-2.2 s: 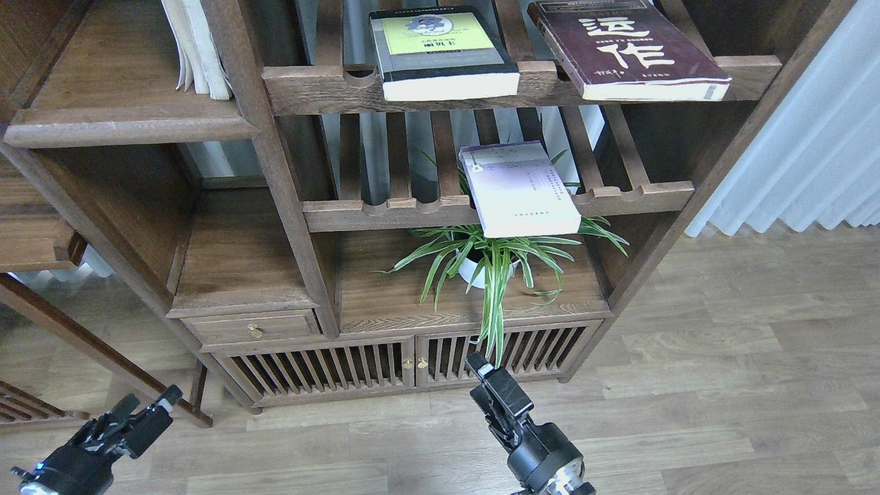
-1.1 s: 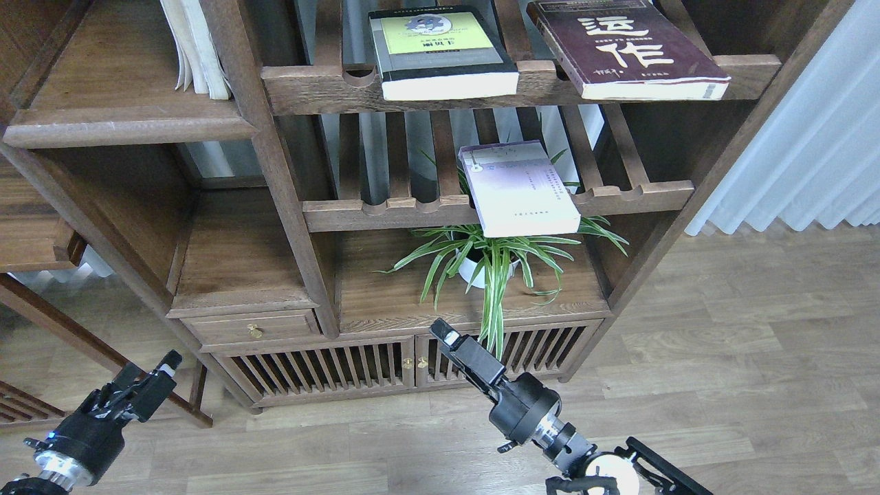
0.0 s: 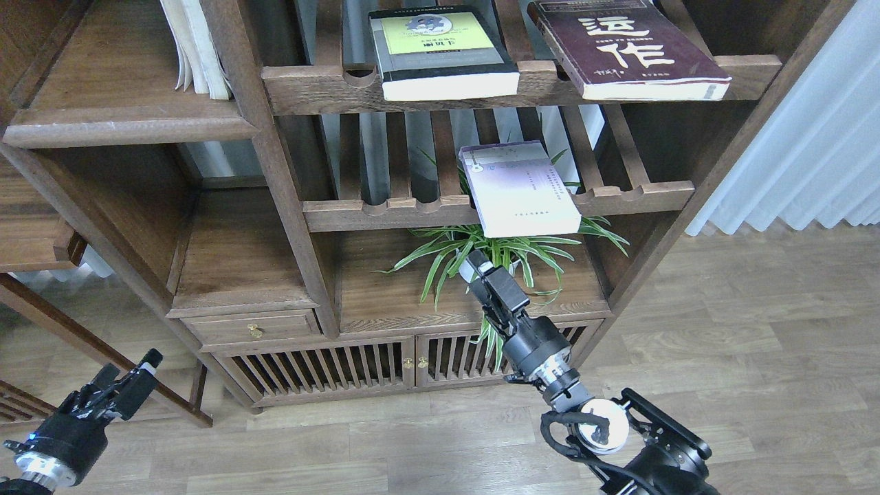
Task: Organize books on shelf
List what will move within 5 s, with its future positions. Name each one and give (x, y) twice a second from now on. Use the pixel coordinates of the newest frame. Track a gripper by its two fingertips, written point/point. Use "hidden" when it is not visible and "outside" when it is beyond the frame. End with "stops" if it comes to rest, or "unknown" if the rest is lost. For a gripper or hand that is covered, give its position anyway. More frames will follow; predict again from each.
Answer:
pale lavender book: (518, 188) (518, 188) (518, 188) (518, 189) (479, 255) (435, 340) (423, 369) (417, 380) (413, 392) (403, 404) (393, 415)
robot's left gripper: (119, 337)/(161, 377) (111, 339)/(155, 378) (104, 345)/(149, 383) (100, 351)/(144, 390) (98, 361)/(143, 399) (109, 365)/(148, 408) (156, 387)/(205, 420) (271, 383)/(319, 415) (288, 379)/(337, 409) (316, 380)/(365, 411) (338, 381)/(382, 420)
robot's right gripper: (495, 254)/(447, 285) (532, 219)/(481, 240) (557, 211)/(522, 220) (534, 211)/(531, 211) (476, 295)/(474, 296) (462, 359)/(459, 361) (447, 390)/(443, 393) (446, 392)/(442, 395) (435, 418)/(430, 422) (427, 426)/(422, 431) (425, 429)/(419, 435)

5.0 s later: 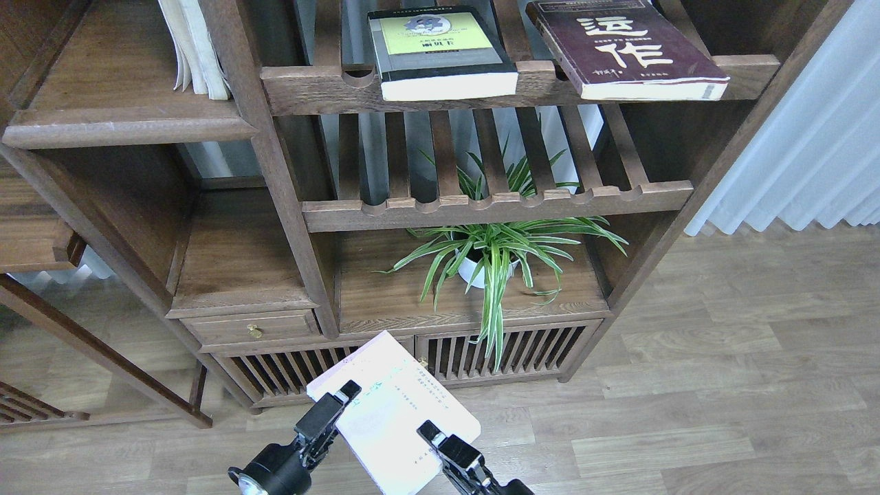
pale lavender book: (393, 415) (393, 415) (393, 417) (367, 411) (273, 337) (167, 197) (106, 72) (79, 17) (114, 12) (129, 7) (134, 4)
robot's left gripper: (337, 381)/(382, 420) (343, 381)/(373, 403) (365, 392)/(377, 402) (350, 393)/(354, 395) (240, 300)/(244, 303) (102, 119)/(108, 123) outside outside outside outside outside
robot's right gripper: (425, 429)/(419, 435) (425, 429)/(418, 435) (426, 428)/(418, 435) (447, 416)/(402, 464) (447, 420)/(403, 469) (449, 427)/(406, 476) (449, 428)/(407, 478) (453, 420)/(410, 468) (491, 324)/(442, 360) (495, 300)/(444, 335) (510, 222)/(451, 252)

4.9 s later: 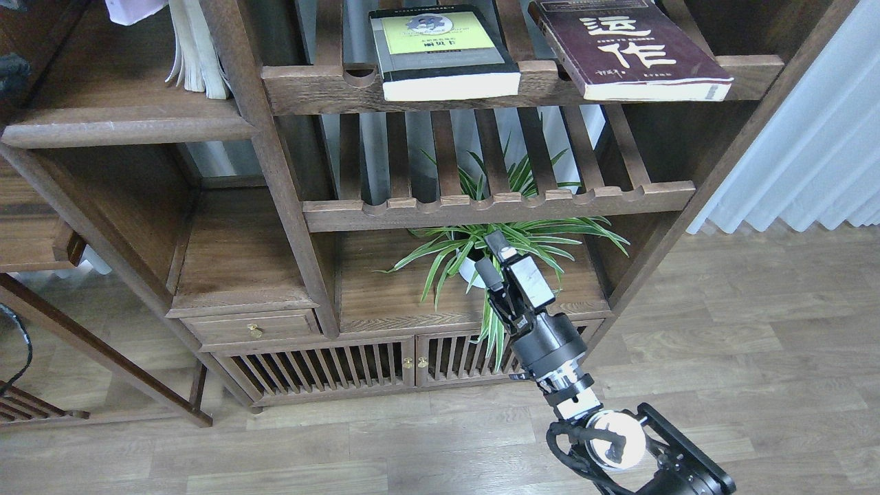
pale lavender book: (135, 4) (133, 4) (150, 8) (135, 36) stops
maroon book with large characters: (627, 48) (627, 48) (627, 48) (627, 48) (627, 48) (627, 48) (627, 48) (627, 48) (627, 48) (639, 48) (674, 87)
robot's left gripper: outside outside outside outside outside outside/(91, 46) outside/(88, 56) outside/(85, 55) outside/(83, 54) outside/(79, 54) (14, 36)/(105, 96)
robot's right gripper: (509, 235)/(452, 265) (523, 191)/(460, 219) (539, 165)/(472, 190) (541, 163)/(473, 188) (563, 149)/(493, 171) (606, 121)/(533, 137) (637, 107)/(566, 118) (668, 83)/(597, 87) (655, 70)/(631, 70) (655, 77)/(653, 77) (761, 186)/(759, 185)

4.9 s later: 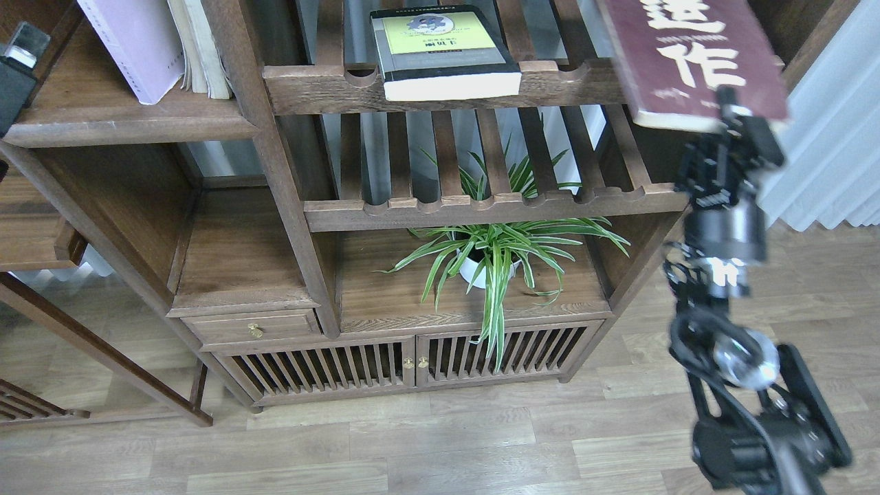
maroon book with large characters: (693, 54) (625, 172) (552, 288) (481, 320) (465, 333) (458, 343) (452, 350) (391, 303) (266, 202) (140, 101) (90, 51)
robot's left gripper: outside/(85, 78) (159, 147)/(218, 197) (299, 257)/(356, 288) (342, 288)/(397, 318) (387, 304)/(414, 320) (396, 314)/(423, 332) (407, 323)/(409, 324) (372, 272)/(372, 272) (211, 105)/(211, 105) outside outside
robot's right gripper: (754, 131)/(752, 131) (718, 271)/(716, 271) (567, 320)/(565, 321) (511, 346)/(509, 347) (499, 361)/(497, 362) (495, 372)/(493, 373) (489, 385)/(487, 386) (509, 377)/(462, 409) stops

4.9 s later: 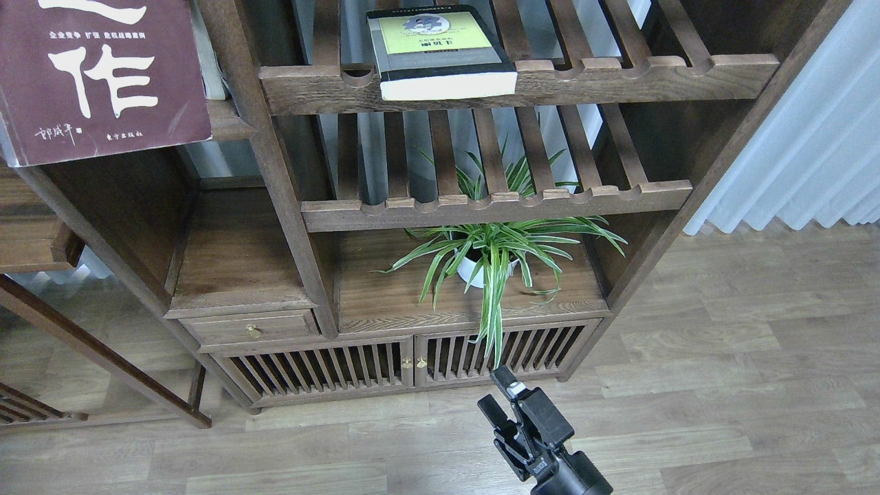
pale lavender book: hidden hidden (122, 45) (106, 53) (100, 58) stops
maroon book with large characters: (96, 60) (76, 25) (73, 4) (88, 3) (97, 0) (122, 1) (139, 6) (151, 15) (142, 30) (140, 35) (149, 36)
robot's left gripper: outside outside outside outside outside outside outside outside outside outside (4, 89)/(94, 138)
robot's right gripper: (508, 371)/(460, 403) (508, 366)/(460, 397) (508, 362)/(459, 392) (506, 354)/(457, 383) (517, 296)/(465, 320) (515, 265)/(463, 290) (520, 223)/(466, 246) (520, 211)/(464, 234) (518, 204)/(462, 228) (503, 183)/(444, 215) (472, 140)/(410, 181)

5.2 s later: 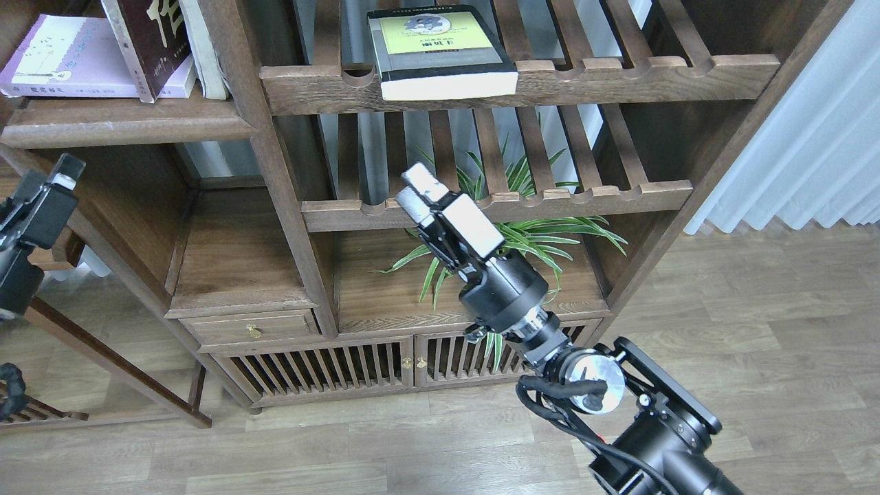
black and green book: (441, 52) (441, 52) (441, 52) (441, 52) (414, 51) (396, 141) (409, 265) (396, 314) (381, 320) (373, 333) (385, 337)
robot's left gripper: (22, 137)/(103, 183) (20, 146)/(101, 190) (19, 145)/(100, 188) (19, 144)/(100, 187) (2, 144)/(87, 185) (56, 198)/(130, 233) (182, 267)/(247, 289) (231, 283)/(293, 303) (269, 278)/(324, 296) (329, 295)/(342, 300) (339, 293)/(339, 293)
robot's right gripper: (426, 157)/(369, 205) (450, 103)/(393, 144) (464, 75)/(409, 111) (464, 59)/(425, 80) (416, 93)/(413, 95) (415, 191)/(412, 193) (429, 330)/(426, 333) (411, 347)/(408, 350) (389, 359)/(387, 362) (388, 364)/(385, 367) (410, 345)/(364, 400)

